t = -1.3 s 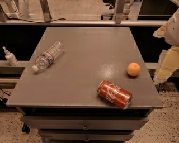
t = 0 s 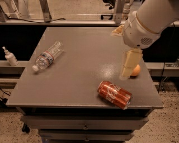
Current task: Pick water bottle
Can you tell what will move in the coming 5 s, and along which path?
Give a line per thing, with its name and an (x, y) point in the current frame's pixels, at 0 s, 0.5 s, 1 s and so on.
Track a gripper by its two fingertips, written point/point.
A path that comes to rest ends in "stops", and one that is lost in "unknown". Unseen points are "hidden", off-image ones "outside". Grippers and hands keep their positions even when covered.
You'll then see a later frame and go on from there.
clear plastic water bottle: (49, 56) (49, 56) (49, 56) (49, 56) (49, 56) (49, 56) (49, 56) (49, 56) (48, 55) (47, 54) (45, 52)
robot gripper: (111, 34)/(123, 79) (98, 35)/(113, 78) (85, 34)/(102, 76) (69, 34)/(86, 72) (56, 34)/(74, 68) (48, 33)/(68, 65) (41, 34)/(62, 63) (37, 40)/(57, 64) (36, 43)/(53, 63) (37, 45)/(50, 60) (37, 47)/(48, 58)

